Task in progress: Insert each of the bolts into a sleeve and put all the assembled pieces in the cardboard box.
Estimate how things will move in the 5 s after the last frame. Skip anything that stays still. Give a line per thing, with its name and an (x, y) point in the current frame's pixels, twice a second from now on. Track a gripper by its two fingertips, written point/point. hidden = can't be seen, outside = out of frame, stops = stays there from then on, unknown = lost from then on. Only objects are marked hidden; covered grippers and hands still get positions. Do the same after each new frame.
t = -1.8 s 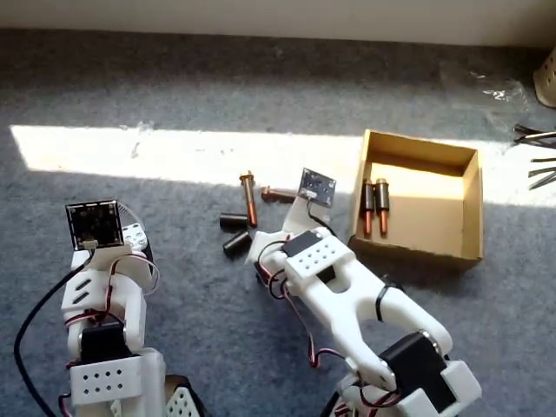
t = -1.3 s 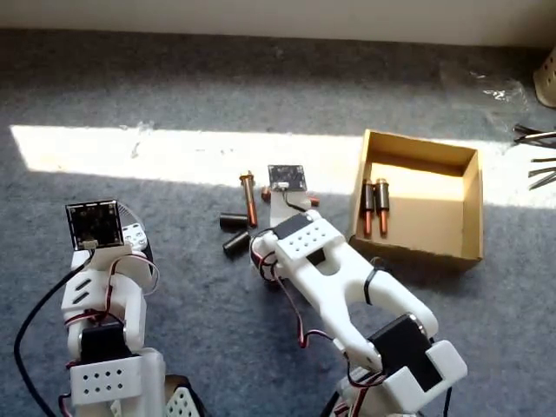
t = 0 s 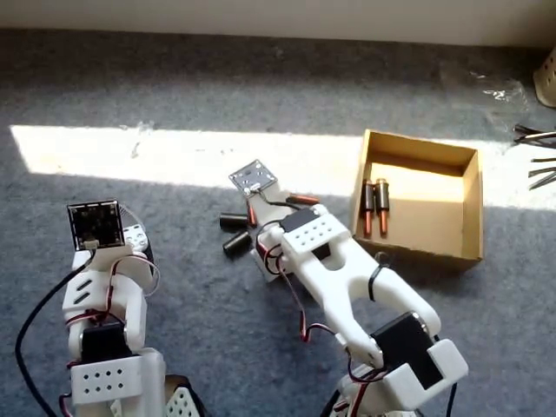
black sleeve: hidden hidden hidden hidden hidden (315, 237) (318, 238) (330, 234) stops
left gripper: (111, 202)/(118, 202) (111, 202)/(118, 202) (113, 201)/(120, 201) (116, 200)/(122, 200) (122, 192)/(129, 192) (134, 184)/(141, 184) (172, 179)/(181, 179) (217, 185)/(227, 186) (234, 189)/(251, 189) (237, 189)/(261, 189) (238, 188)/(262, 188)
right gripper: (280, 259)/(299, 248) (281, 258)/(296, 248) (287, 237)/(303, 228) (293, 215)/(309, 208) (301, 228)/(317, 221) (307, 237)/(324, 232) (309, 238)/(327, 233) (319, 233)/(339, 230) stops

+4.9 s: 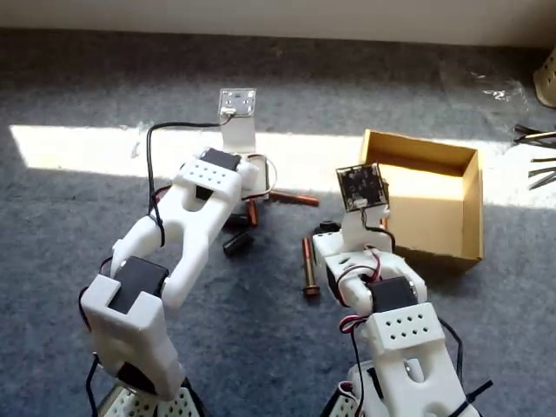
black sleeve: (329, 232) (329, 232) (329, 232) (329, 232) (329, 232) (329, 232) (329, 232) (329, 232) (329, 232) (325, 233) (305, 238)
copper bolt: (249, 198) (249, 198) (250, 198) (252, 197) (255, 196) (254, 196) (254, 196) (253, 196) (248, 198) (239, 197) (230, 172)
black sleeve: (234, 222) (234, 222) (234, 222) (234, 222) (234, 222) (234, 222) (234, 222) (233, 222) (227, 222) (218, 223) (215, 223)
left gripper: (239, 189)/(263, 189) (235, 186)/(259, 186) (234, 186)/(258, 185) (238, 187)/(261, 186) (240, 184)/(263, 184) (244, 185)/(265, 187) (245, 186)/(265, 188) (248, 185)/(262, 187) (246, 185)/(257, 187) (238, 181)/(249, 184) (230, 155)/(241, 159)
right gripper: (319, 231)/(339, 228) (319, 231)/(339, 228) (319, 231)/(339, 228) (319, 231)/(339, 228) (319, 231)/(339, 228) (319, 231)/(339, 228) (319, 231)/(339, 228) (319, 231)/(339, 228) (319, 231)/(339, 228) (314, 233)/(334, 229) (294, 240)/(313, 232)

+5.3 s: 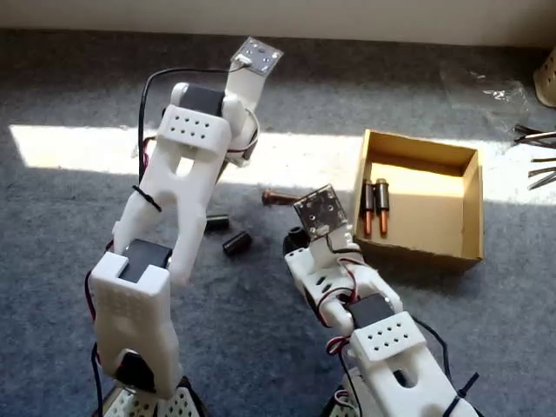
black sleeve: (298, 237) (291, 229) (281, 232) (279, 226) (274, 194) (283, 189) (283, 209) (275, 219) (264, 222) (261, 222) (260, 219)
copper bolt: (228, 159) (221, 140) (210, 132) (195, 149) (203, 142) (200, 142) (193, 149) (196, 148) (220, 153) (243, 160) (250, 161)
left gripper: (228, 142)/(240, 146) (222, 123)/(233, 127) (211, 114)/(223, 118) (195, 131)/(208, 136) (196, 130)/(210, 134) (194, 130)/(208, 134) (186, 138)/(200, 142) (188, 138)/(203, 140) (211, 142)/(227, 144) (235, 150)/(250, 152) (243, 152)/(259, 154)
right gripper: (288, 239)/(307, 231) (281, 231)/(300, 223) (271, 234)/(290, 226) (268, 227)/(288, 220) (263, 194)/(282, 187) (270, 191)/(291, 182) (272, 209)/(292, 202) (264, 218)/(284, 211) (252, 223)/(272, 213) (249, 223)/(270, 211) (249, 220)/(269, 207)

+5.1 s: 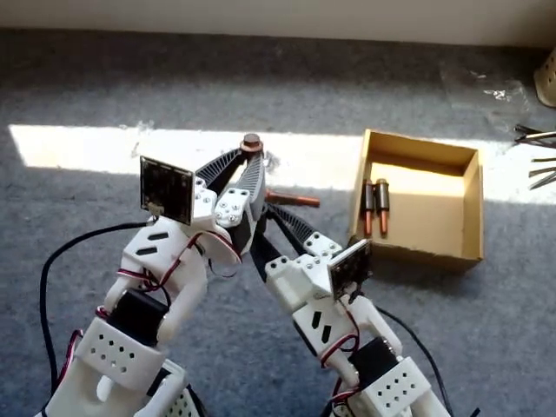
copper bolt: (250, 161) (241, 158) (260, 173) (257, 173) (255, 173) (254, 175) (257, 183) (260, 191) (259, 194) (259, 198) (259, 201)
left gripper: (243, 151)/(259, 154) (232, 148)/(248, 151) (251, 163)/(268, 168) (249, 163)/(265, 168) (246, 163)/(263, 168) (245, 165)/(261, 170) (248, 174)/(265, 179) (251, 182)/(268, 187) (250, 184)/(271, 190) (249, 187)/(275, 192) (248, 189)/(277, 194)

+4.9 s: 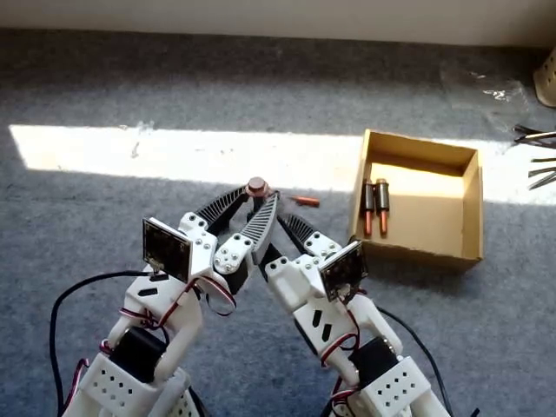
black sleeve: (260, 217) (260, 217) (260, 218) (260, 218) (260, 218) (261, 219) (271, 218) (288, 233) (341, 216) (365, 205) (386, 193)
copper bolt: (259, 201) (259, 201) (260, 202) (261, 201) (261, 200) (261, 209) (270, 215) (288, 231) (341, 215) (365, 204) (386, 197)
left gripper: (248, 189)/(277, 194) (248, 189)/(278, 194) (251, 190)/(282, 197) (252, 189)/(284, 198) (251, 188)/(283, 197) (242, 182)/(277, 193) (224, 173)/(260, 183) (212, 169)/(222, 169) (186, 183)/(192, 183) (171, 187)/(177, 187) (146, 189)/(152, 189)
right gripper: (250, 222)/(271, 210) (250, 222)/(271, 210) (250, 222)/(271, 210) (250, 222)/(271, 210) (250, 222)/(271, 210) (251, 222)/(271, 210) (260, 218)/(280, 208) (276, 228)/(296, 220) (329, 211)/(351, 208) (353, 200)/(376, 198) (376, 191)/(397, 190)

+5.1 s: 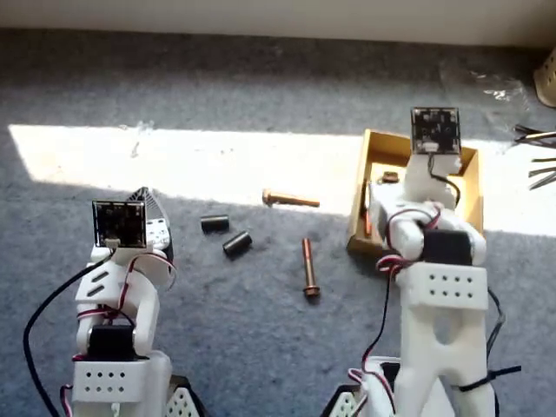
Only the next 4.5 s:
black sleeve: (390, 190) hidden (397, 200) (397, 199) hidden (397, 199) stops
copper bolt: (390, 196) hidden (399, 211) (398, 210) hidden (398, 210) stops
left gripper: (140, 189)/(146, 189) (141, 192)/(147, 192) (142, 193)/(148, 193) (142, 193)/(148, 193) (139, 194)/(145, 194) (126, 197)/(132, 196) (115, 198)/(121, 197) (105, 200)/(111, 199) (96, 202)/(103, 201) (90, 204)/(96, 203)
right gripper: (381, 189)/(400, 189) (399, 194)/(417, 194) (391, 196)/(411, 196) (388, 192)/(413, 192) (359, 173)/(386, 168) (304, 195)/(327, 181) (271, 223)/(284, 200) (258, 238)/(259, 212) (247, 249)/(245, 223) (242, 256)/(238, 230)

